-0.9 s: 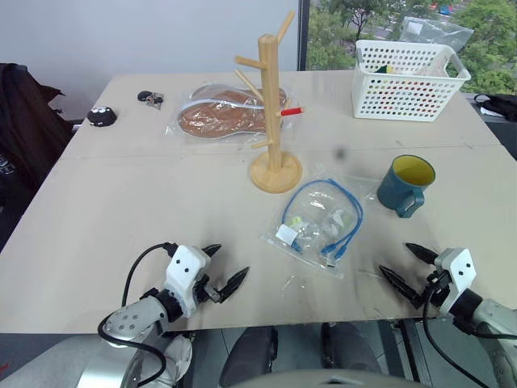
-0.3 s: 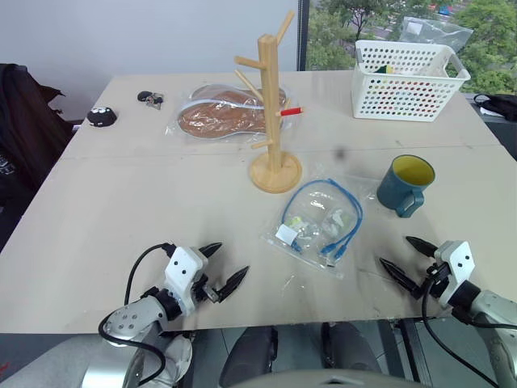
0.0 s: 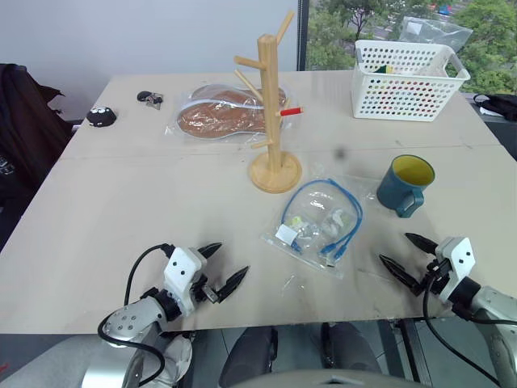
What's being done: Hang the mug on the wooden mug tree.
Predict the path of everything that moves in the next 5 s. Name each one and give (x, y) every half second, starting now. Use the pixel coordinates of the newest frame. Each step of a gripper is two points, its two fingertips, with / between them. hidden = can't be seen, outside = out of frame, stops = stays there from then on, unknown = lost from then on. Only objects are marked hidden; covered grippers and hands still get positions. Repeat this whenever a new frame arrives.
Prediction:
clear plastic bag with blue cable: (321, 220) (315, 220) (306, 220) (336, 217) (464, 147) (504, 221) (513, 237) hidden hidden hidden hidden
teal mug with yellow interior: (406, 185) (406, 185) (406, 185) (406, 185) (406, 185) (406, 185) (406, 185) (407, 185) (411, 187) (408, 192) (396, 183)
left gripper: (223, 242)/(249, 266) (232, 221)/(254, 254) (235, 212)/(257, 247) (239, 208)/(262, 242) (306, 183)/(321, 233) (342, 182)/(355, 227) (333, 186)/(348, 227) (314, 188)/(333, 226) (309, 185)/(329, 221) (308, 184)/(329, 221) (298, 177)/(322, 212)
right gripper: (379, 254)/(405, 233) (338, 228)/(346, 221) (324, 224)/(325, 222) (343, 222)/(344, 220) outside outside outside (413, 213)/(441, 206) (404, 203)/(424, 202) (411, 203)/(427, 200) (405, 189)/(417, 184)

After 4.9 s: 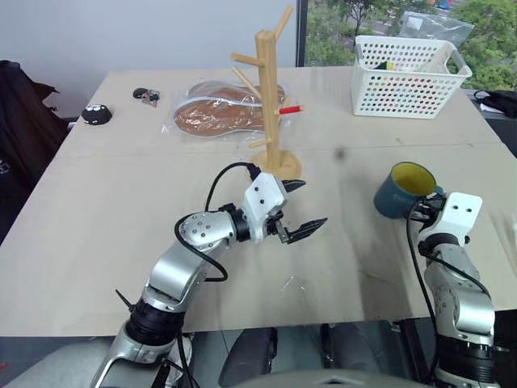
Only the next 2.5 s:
teal mug with yellow interior: (406, 190) (358, 155) (320, 130) (304, 130) (297, 134) (295, 140)
left gripper: (306, 182)/(328, 218) (265, 160)/(299, 188) (234, 143)/(279, 164) (231, 148)/(276, 167) (232, 176)/(273, 195) (229, 232)/(260, 250)
right gripper: (414, 200)/(427, 196) (367, 141)/(373, 136) (325, 101)/(327, 96) (310, 106)/(310, 85) (323, 139)/(328, 106) (359, 227)/(376, 203)

